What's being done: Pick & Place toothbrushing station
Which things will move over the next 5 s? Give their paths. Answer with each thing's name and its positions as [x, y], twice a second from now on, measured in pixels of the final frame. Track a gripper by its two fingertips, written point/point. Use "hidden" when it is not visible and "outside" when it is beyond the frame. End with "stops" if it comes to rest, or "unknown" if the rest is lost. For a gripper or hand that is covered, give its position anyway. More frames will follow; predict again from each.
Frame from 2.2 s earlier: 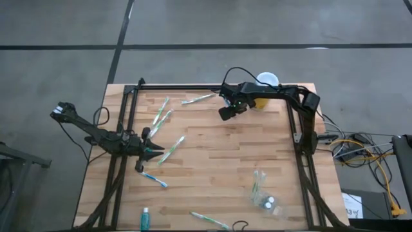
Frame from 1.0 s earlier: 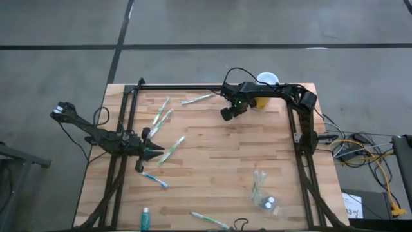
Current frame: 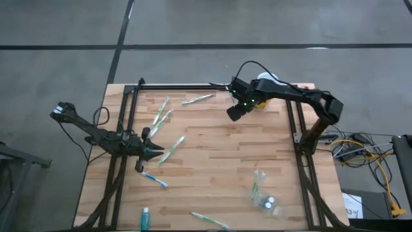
blue and white wrapped toothbrush: [233, 99] [242, 107] [248, 118] [252, 131] [254, 142] [246, 146] [241, 148] stops
robot's left gripper: [164, 150]/[164, 154] [164, 150]/[164, 154] [164, 150]/[164, 154] [164, 150]/[164, 154] [164, 150]/[164, 154] [164, 150]/[164, 154] [164, 143]/[164, 147] [163, 137]/[163, 139] [172, 131]/[173, 135] [199, 140]/[200, 144] [210, 141]/[211, 145]
robot's right gripper: [239, 113]/[239, 112] [250, 122]/[250, 121] [261, 143]/[261, 142] [267, 149]/[267, 149] [267, 154]/[266, 153] [261, 158]/[261, 157] [256, 159]/[256, 158] stops

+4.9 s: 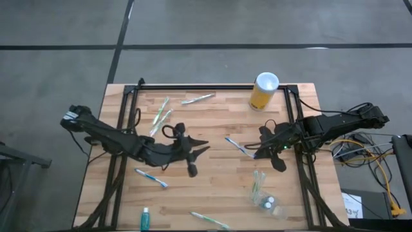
robot's left gripper: [208, 141]/[210, 146] [220, 139]/[222, 143] [223, 136]/[224, 140] [223, 134]/[225, 138] [225, 141]/[226, 145] [226, 135]/[228, 139] [227, 136]/[228, 140] [227, 135]/[228, 140] [227, 135]/[228, 139] [228, 138]/[228, 139] [229, 139]/[229, 140]

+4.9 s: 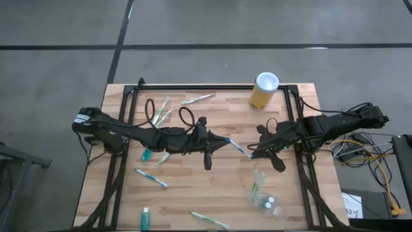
blue and white wrapped toothbrush: [238, 147] [238, 147] [238, 147] [239, 146] [239, 145] [236, 143] [217, 151] [204, 155] stops
robot's left gripper: [229, 139]/[229, 140] [229, 139]/[229, 140] [229, 139]/[229, 140] [229, 138]/[229, 139] [229, 138]/[229, 139] [230, 134]/[230, 135] [230, 133]/[230, 133] [230, 136]/[230, 137] [223, 131]/[224, 133] [217, 130]/[218, 133] [199, 136]/[200, 138]
robot's right gripper: [252, 158]/[251, 157] [251, 158]/[251, 157] [252, 159]/[250, 155] [251, 158]/[249, 151] [252, 154]/[251, 147] [258, 149]/[258, 142] [246, 148]/[245, 140] [241, 155]/[240, 147] [232, 158]/[232, 150] [226, 155]/[226, 148] [228, 145]/[228, 138]

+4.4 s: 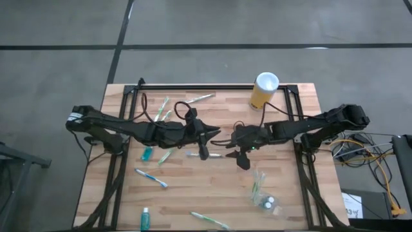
blue and white wrapped toothbrush: [204, 155] [204, 155] [204, 155] [205, 155] [207, 156] [209, 157] [218, 160] [220, 161] stops
robot's left gripper: [219, 128]/[220, 131] [203, 134]/[204, 137] [188, 153]/[188, 156] [185, 152]/[185, 154] [183, 146]/[183, 148] [188, 148]/[188, 150] [208, 153]/[208, 155] [197, 147]/[197, 149] [201, 152]/[201, 154] [202, 151]/[202, 153] [203, 148]/[204, 150]
robot's right gripper: [226, 156]/[226, 149] [227, 148]/[227, 140] [231, 141]/[231, 134] [231, 142]/[231, 134] [231, 142]/[231, 134] [231, 142]/[231, 134] [231, 142]/[231, 134] [231, 142]/[231, 135] stops

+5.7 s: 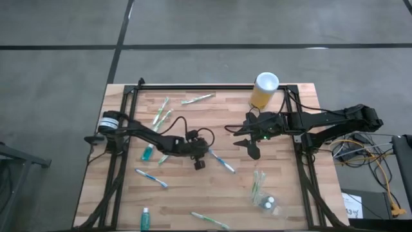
blue and white wrapped toothbrush: [221, 161] [232, 162] [234, 168] [235, 168] [235, 168] [235, 168] [235, 168] [235, 168] [235, 168] [239, 168] [237, 163]
robot's left gripper: [206, 147]/[207, 149] [219, 148]/[219, 150] [227, 150]/[227, 152] [222, 140]/[222, 142] [214, 114]/[215, 116] [196, 122]/[196, 125] [194, 143]/[194, 145] stops
robot's right gripper: [234, 144]/[234, 136] [234, 144]/[234, 136] [234, 144]/[234, 136] [234, 144]/[234, 137] [233, 141]/[235, 135] [230, 144]/[234, 141] [230, 150]/[236, 147] [231, 152]/[236, 150] [230, 152]/[233, 151] [232, 151]/[232, 151] [228, 146]/[228, 146]

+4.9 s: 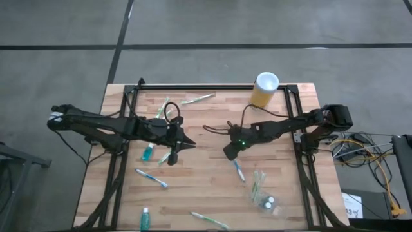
blue and white wrapped toothbrush: [237, 166] [239, 154] [262, 160] [279, 177] [284, 186] [288, 197] [285, 198] [281, 199] [282, 201] stops
robot's left gripper: [195, 143]/[195, 146] [198, 141]/[198, 144] [201, 138]/[201, 141] [201, 138]/[201, 140] [202, 137]/[201, 139] [202, 134]/[202, 137] [200, 128]/[200, 131] stops
robot's right gripper: [229, 148]/[229, 148] [232, 137]/[232, 137] [259, 144]/[259, 144] [277, 166]/[277, 166] [285, 178]/[284, 178] [291, 187]/[290, 187] [285, 189]/[285, 189] [280, 188]/[280, 188] [282, 191]/[282, 191] [282, 194]/[282, 194] [285, 193]/[285, 193]

